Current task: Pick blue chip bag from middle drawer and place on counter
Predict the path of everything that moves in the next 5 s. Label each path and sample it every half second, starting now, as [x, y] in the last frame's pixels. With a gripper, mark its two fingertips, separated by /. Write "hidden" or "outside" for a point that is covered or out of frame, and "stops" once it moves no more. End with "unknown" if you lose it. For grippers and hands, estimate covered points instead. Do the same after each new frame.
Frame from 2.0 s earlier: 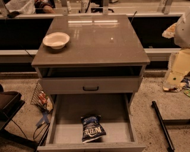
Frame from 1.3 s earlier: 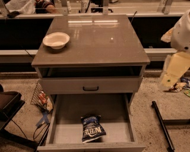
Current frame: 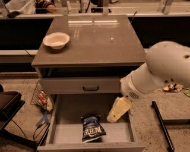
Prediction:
robot gripper with yellow fingers: [110, 121]/[109, 116] [103, 124]/[102, 119] [95, 124]/[96, 119] [91, 125]/[93, 120] [88, 127]/[90, 121] [88, 136]/[90, 129] [87, 139]/[89, 132] [85, 136]/[89, 130] [84, 132]/[90, 129] stops

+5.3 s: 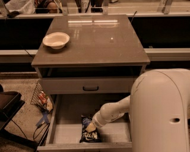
blue chip bag: [90, 130] [90, 127] [92, 121] [100, 114] [108, 107] [114, 102] [120, 92] [130, 79] [136, 68] [138, 62] [137, 59]
robot gripper with yellow fingers: [86, 132]/[89, 130] [86, 128]/[89, 127] [88, 121]/[91, 120] [96, 112]/[99, 112] [103, 104]/[107, 104] [108, 98]/[113, 98] [115, 87]/[120, 87] [126, 73]/[132, 73] [133, 62]/[139, 63] [135, 57]/[141, 57] [134, 53]/[140, 54]

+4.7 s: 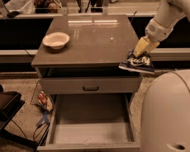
blue chip bag: [138, 62] [136, 57] [133, 50] [129, 41] [122, 33] [115, 26] [110, 21] [104, 20] [100, 19] [102, 23] [104, 27]
robot gripper with yellow fingers: [135, 57]/[141, 57] [133, 52]/[140, 52] [131, 44]/[137, 45] [128, 35]/[133, 36] [122, 27]/[127, 29] [115, 21]/[120, 23] [110, 16]/[115, 19] [105, 15]/[109, 18] [100, 14]/[105, 18] [100, 14]/[106, 19] [99, 15]/[107, 21]

